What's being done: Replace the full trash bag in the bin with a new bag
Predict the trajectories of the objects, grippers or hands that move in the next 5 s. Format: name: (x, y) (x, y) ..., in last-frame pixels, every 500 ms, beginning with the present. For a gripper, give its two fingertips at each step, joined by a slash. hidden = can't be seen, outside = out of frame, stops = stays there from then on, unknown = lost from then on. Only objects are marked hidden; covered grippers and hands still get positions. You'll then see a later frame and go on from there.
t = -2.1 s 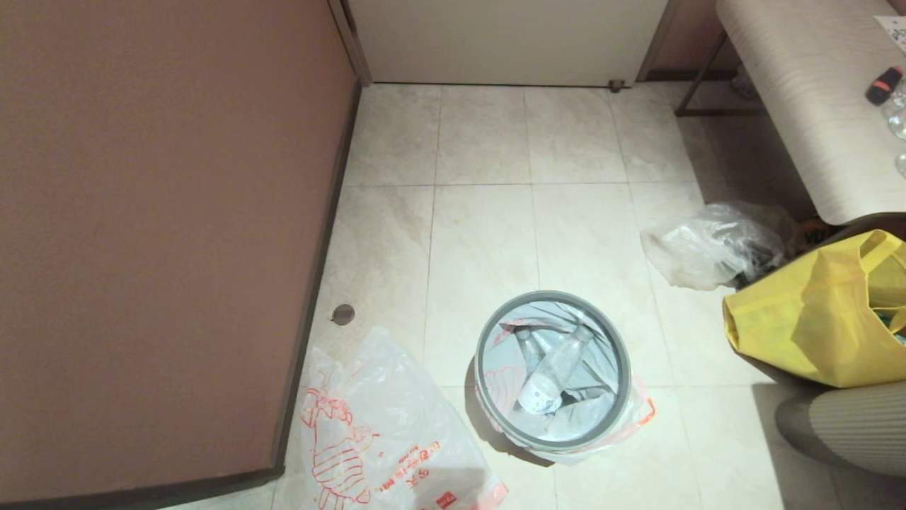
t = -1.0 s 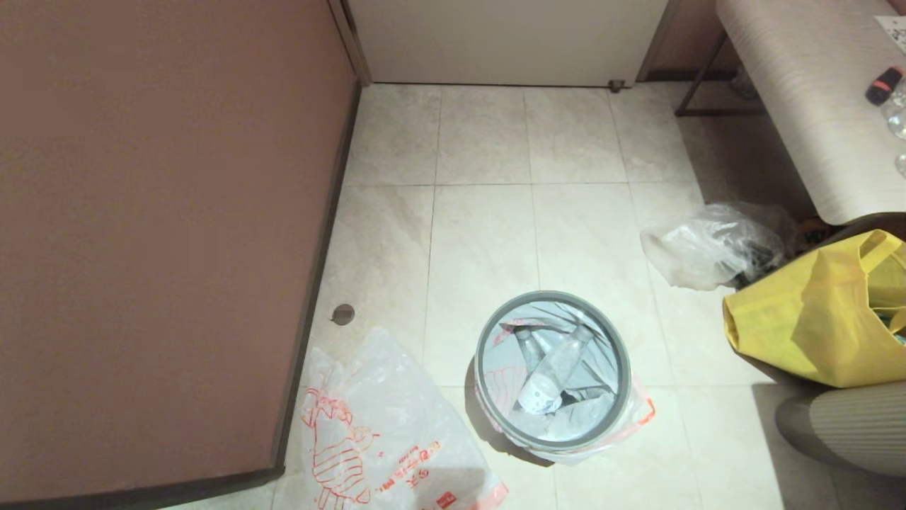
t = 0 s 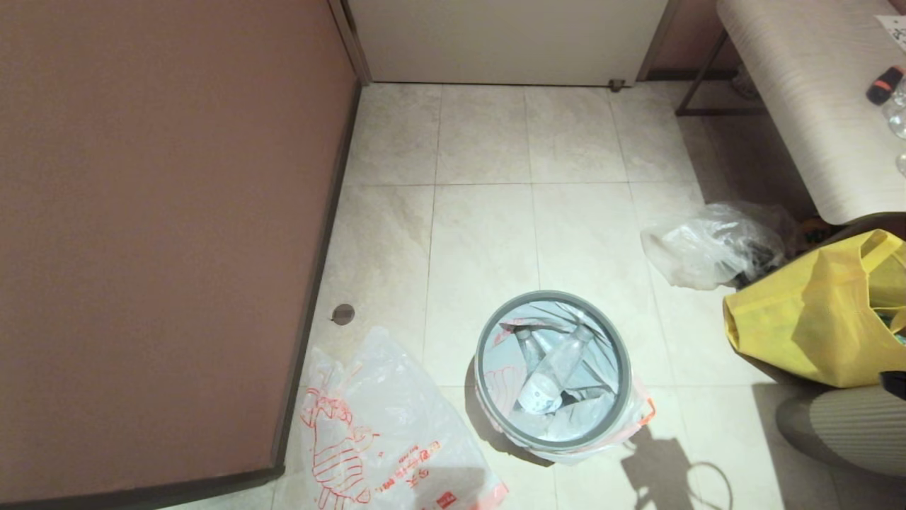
robot's right gripper: (883, 373)/(884, 372) (701, 364)/(702, 363) (663, 354)/(672, 351) (614, 364)/(655, 353) (613, 364)/(638, 356) (626, 357)/(627, 357) (620, 357)/(637, 352) (606, 363)/(641, 354) (625, 354)/(629, 353) stops

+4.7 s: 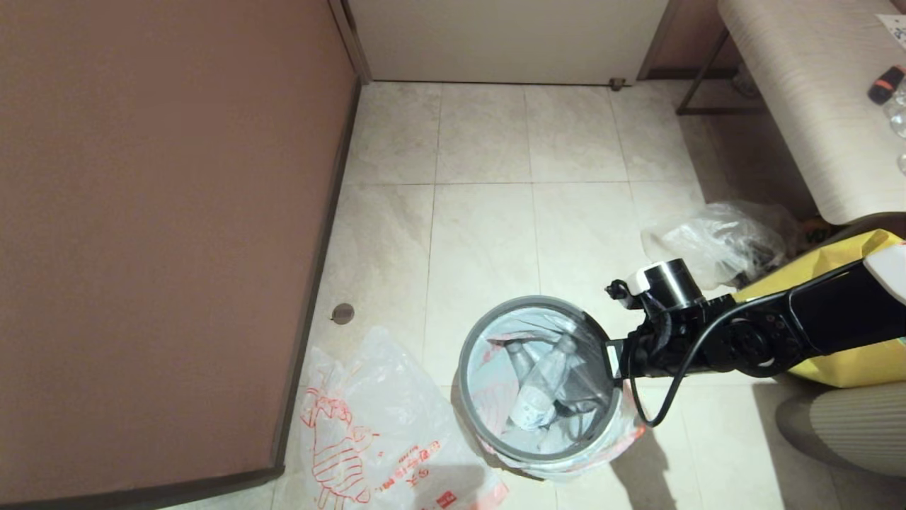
gray bin rim ring: (541, 378) (551, 382) (601, 362) (674, 314) (703, 317) (688, 397) (662, 421) (637, 421) stops
robot's right gripper: (612, 359)/(615, 359) (625, 356)/(628, 356) (679, 335)/(684, 335) (757, 296)/(761, 296) (776, 305)/(780, 305) (749, 379)/(753, 379) (730, 401)/(751, 401) (724, 394)/(772, 392) (712, 380)/(713, 381) (701, 419)/(702, 419) (689, 452)/(701, 453)

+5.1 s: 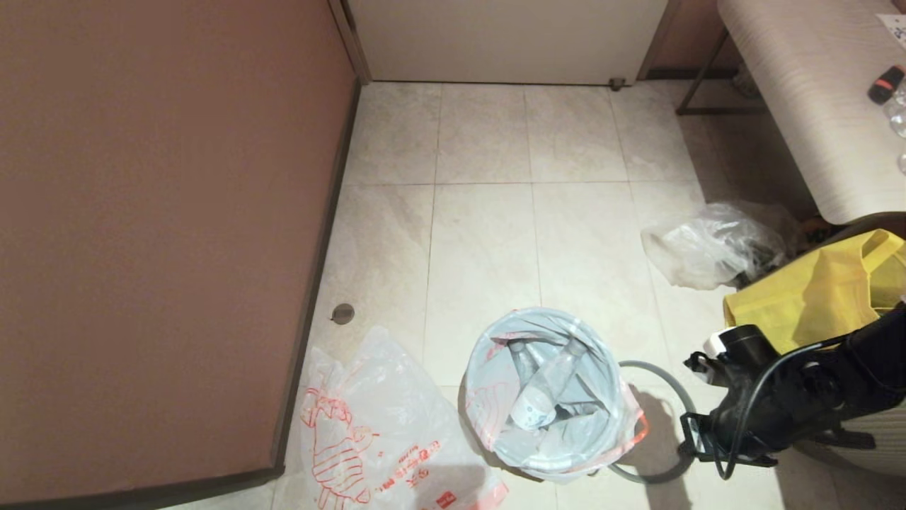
filled white trash bag with red drawstring: (551, 392) (551, 392) (551, 392) (551, 392) (551, 392) (552, 393) (556, 396) (561, 399) (565, 401) (566, 401) (578, 403)
black round trash bin: (545, 391) (545, 391) (545, 391) (545, 391) (545, 391) (546, 392) (553, 394) (559, 397) (563, 399) (565, 399) (573, 402)
robot's right gripper: (681, 452)/(699, 454) (636, 441)/(682, 450) (634, 446)/(691, 452) (626, 437)/(687, 446) (634, 425)/(696, 438) (637, 427)/(698, 440) (657, 438)/(721, 445) (655, 424)/(718, 431) (653, 427)/(716, 432) (667, 433)/(704, 436) (689, 443)/(691, 443)

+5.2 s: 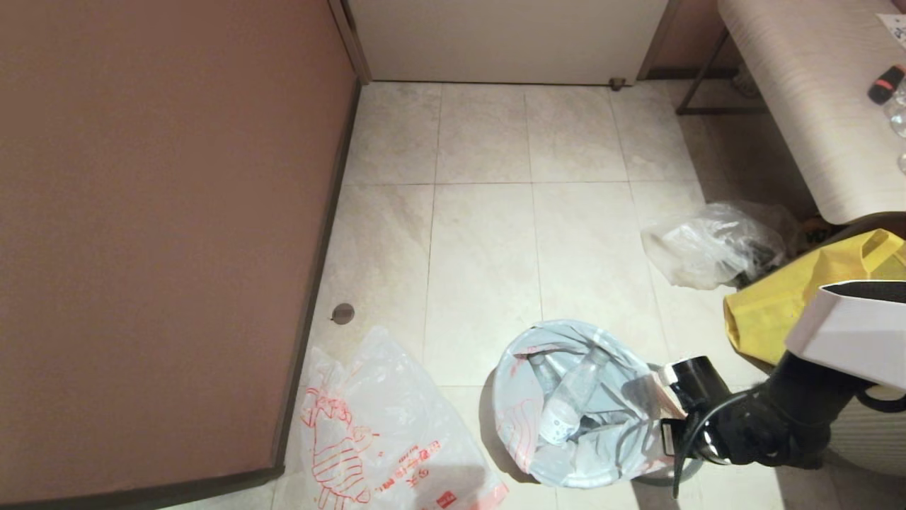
gray bin rim ring: (644, 424) (657, 427) (669, 430) (679, 432) stops
filled white trash bag with red drawstring: (583, 404) (593, 410) (603, 416) (610, 421) (602, 424) (592, 420) (588, 400) (621, 323) (682, 226) (691, 207) (660, 222)
black round trash bin: (576, 404) (591, 409) (606, 415) (619, 419) stops
robot's right gripper: (692, 442)/(694, 442) (688, 433)/(689, 433) (683, 417)/(684, 417) (651, 424)/(652, 424) (596, 406)/(598, 405) (576, 385)/(577, 385) (600, 348)/(601, 347) (693, 173)/(694, 174) outside outside (809, 3)/(811, 3)

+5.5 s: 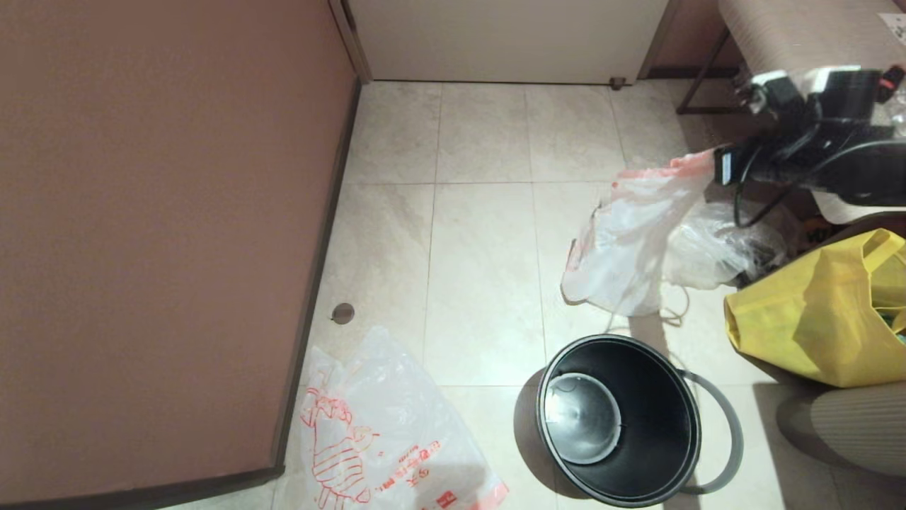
filled white trash bag with red drawstring: (631, 237) (620, 254) (619, 255) (623, 258) (627, 261) (627, 255) (631, 254) (648, 257) (664, 270) (640, 269) (614, 269)
robot's right gripper: (717, 153)/(718, 153) (682, 246)/(695, 242) (679, 232)/(720, 228) (693, 204)/(736, 234) (729, 233)/(795, 247) (730, 218)/(794, 243) (726, 217)/(780, 258) (739, 188)/(758, 249) (731, 168)/(746, 235) (694, 178)/(723, 230) (699, 206)/(749, 244)

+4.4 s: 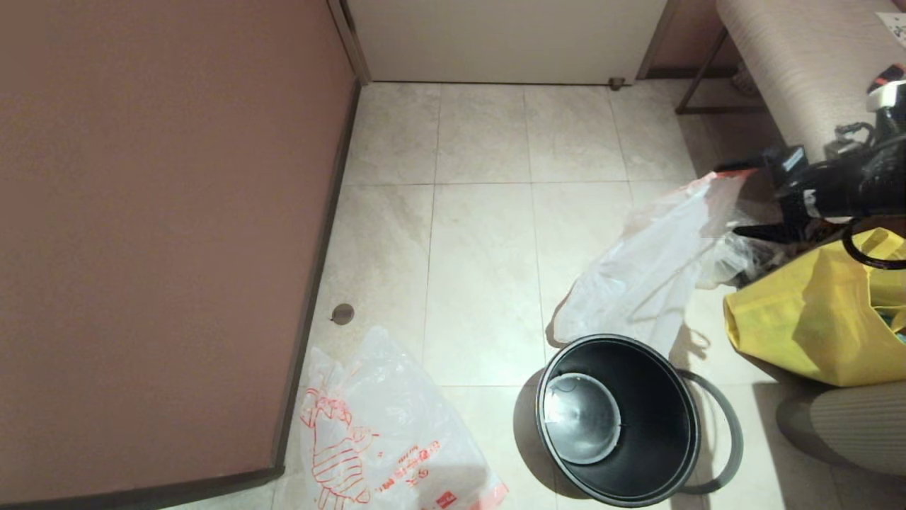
filled white trash bag with red drawstring: (646, 269) (620, 269) (629, 273) (639, 278) (644, 276) stops
robot's right gripper: (708, 170)/(730, 229) (690, 208)/(736, 247) (730, 159)/(772, 215) (692, 253)/(739, 292) (700, 154)/(725, 217) (763, 92)/(797, 174) (819, 164)/(876, 233) (903, 300)/outside outside outside outside

